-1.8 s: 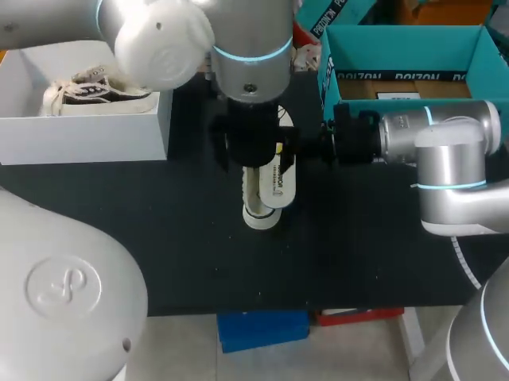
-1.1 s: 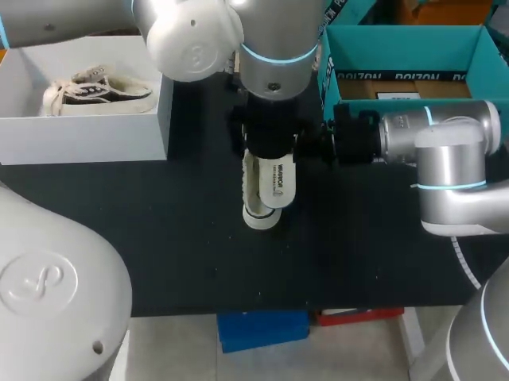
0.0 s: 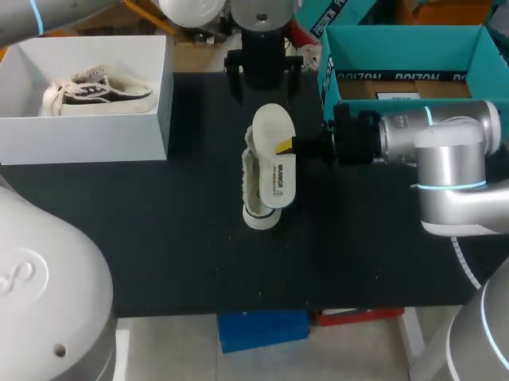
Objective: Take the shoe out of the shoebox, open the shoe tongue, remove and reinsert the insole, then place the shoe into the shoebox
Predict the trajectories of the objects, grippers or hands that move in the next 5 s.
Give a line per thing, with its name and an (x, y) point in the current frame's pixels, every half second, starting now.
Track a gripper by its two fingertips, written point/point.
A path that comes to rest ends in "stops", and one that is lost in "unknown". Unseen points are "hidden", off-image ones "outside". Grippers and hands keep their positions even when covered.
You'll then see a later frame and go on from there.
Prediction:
robot's left gripper: (286, 101)/(244, 101) (285, 106)/(243, 107) (286, 137)/(241, 139) (284, 168)/(238, 172) (267, 170)/(227, 182) (264, 171)/(226, 185) (252, 155)/(221, 173) (233, 156)/(219, 179) (229, 160)/(225, 187) (251, 164)/(253, 183) (279, 161)/(280, 171)

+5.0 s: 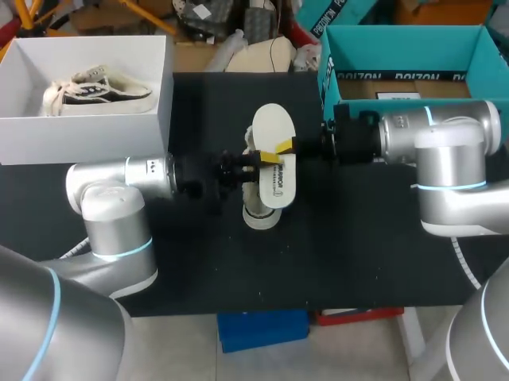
white insole: (275, 156) (273, 158) (257, 171) (237, 190) (233, 198) (228, 209) (240, 208) (254, 200) (266, 190) (270, 184) (269, 184)
robot's left gripper: (279, 161)/(280, 171) (284, 163)/(284, 165) (266, 178)/(265, 180) (244, 194)/(243, 196) (237, 204)/(236, 207) (231, 222)/(230, 225) (241, 225)/(239, 227) (259, 208)/(256, 209) (273, 195)/(271, 197) (276, 191)/(274, 193) (278, 183)/(261, 196)
robot's right gripper: (275, 151)/(275, 152) (279, 146)/(282, 152) (293, 157)/(313, 167) (303, 169)/(331, 175) (302, 174)/(332, 181) (314, 188)/(345, 195) (319, 186)/(351, 193) stops

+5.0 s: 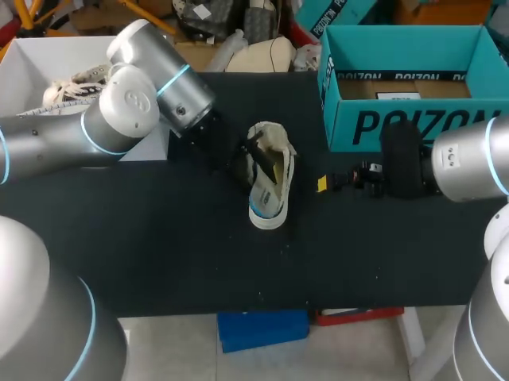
robot's left gripper: (278, 183)/(261, 196) (264, 201)/(262, 203) (266, 192)/(264, 194) (268, 184)/(265, 186) (269, 197)/(266, 199) (275, 186)/(256, 192) (268, 190)/(254, 191) (261, 202)/(261, 202) (278, 189)/(278, 189) (247, 111)/(247, 111) (262, 101)/(262, 101)

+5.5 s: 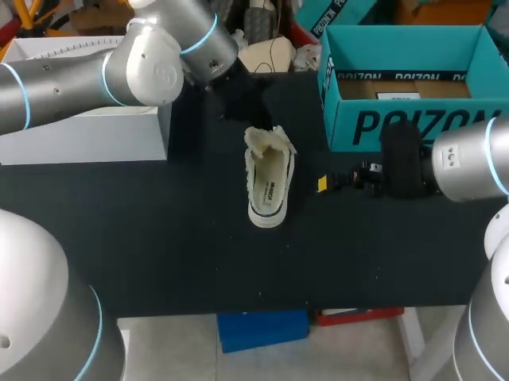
black and white canvas shoe: (270, 174) (270, 174) (270, 174) (270, 174) (270, 174) (270, 174) (270, 174) (270, 174) (271, 175) (275, 150) (270, 112)
white insole: (270, 180) (270, 180) (270, 180) (270, 180) (270, 180) (270, 180) (270, 180) (270, 180) (270, 181) (275, 156) (271, 119)
robot's left gripper: (272, 130)/(272, 130) (276, 149)/(276, 149) (277, 123)/(277, 123) (263, 144)/(263, 144) (265, 153)/(265, 153) (252, 143)/(241, 145) (254, 162)/(239, 162) (256, 178)/(244, 177) (259, 181)/(256, 181) (263, 157)/(261, 157) (254, 100)/(252, 100)

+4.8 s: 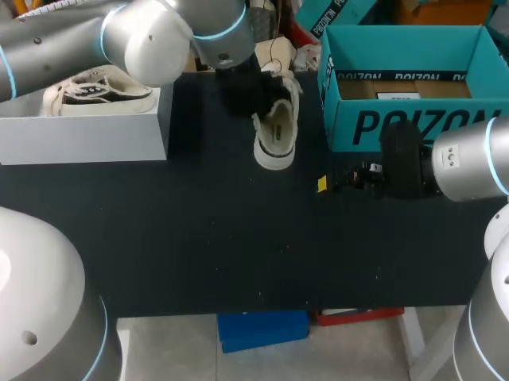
black and white canvas shoe: (277, 117) (260, 105) (252, 113) (258, 150) (259, 176) (258, 184) stops
white insole: (278, 124) (262, 112) (253, 120) (259, 155) (258, 180) (258, 189) stops
robot's left gripper: (263, 119)/(261, 119) (240, 96)/(238, 97) (239, 112)/(237, 113) (246, 153)/(244, 154) (247, 180)/(245, 181) (256, 185)/(238, 193) (245, 145)/(212, 168) (209, 128)/(186, 162) (201, 133)/(190, 173) (183, 123)/(170, 160) (184, 122)/(172, 157)

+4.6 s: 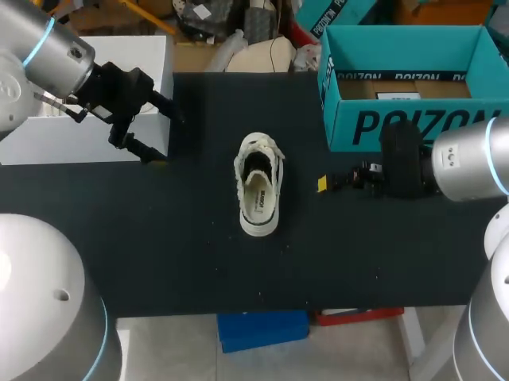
robot's right gripper: (320, 187)/(351, 193) (320, 187)/(351, 193) (320, 187)/(351, 193) (320, 187)/(351, 193) (324, 170)/(358, 180) (303, 161)/(340, 170) (278, 160)/(316, 165) (266, 166)/(295, 167) (270, 175)/(286, 175) (272, 183)/(287, 183) (282, 186)/(284, 186)

